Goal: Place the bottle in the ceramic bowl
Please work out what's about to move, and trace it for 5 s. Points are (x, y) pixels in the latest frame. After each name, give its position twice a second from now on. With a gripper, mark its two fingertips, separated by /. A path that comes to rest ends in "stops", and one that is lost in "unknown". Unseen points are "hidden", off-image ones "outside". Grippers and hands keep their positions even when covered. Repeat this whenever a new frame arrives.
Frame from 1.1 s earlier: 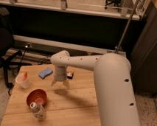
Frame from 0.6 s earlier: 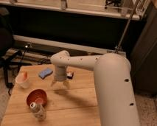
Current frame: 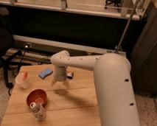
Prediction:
clear plastic bottle: (39, 112) (39, 112) (39, 112) (39, 112) (39, 112) (39, 112) (39, 112) (42, 112) (41, 110) (47, 91) (38, 84)
robot's right gripper: (67, 89)/(51, 87) (67, 89)/(51, 87) (67, 89)/(51, 87) (59, 90)/(41, 87) (53, 99)/(32, 102) (46, 104)/(23, 110) (43, 108)/(21, 114) (42, 112)/(35, 113) (35, 111)/(33, 112) (42, 95)/(40, 95) (32, 86)/(31, 86)

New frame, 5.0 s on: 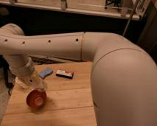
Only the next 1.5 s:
clear plastic bottle: (38, 84) (30, 90) (32, 94) (35, 96)
robot's right gripper: (32, 86)/(31, 86) (24, 89)/(23, 89) (27, 94)/(23, 95) (38, 93)/(22, 98)

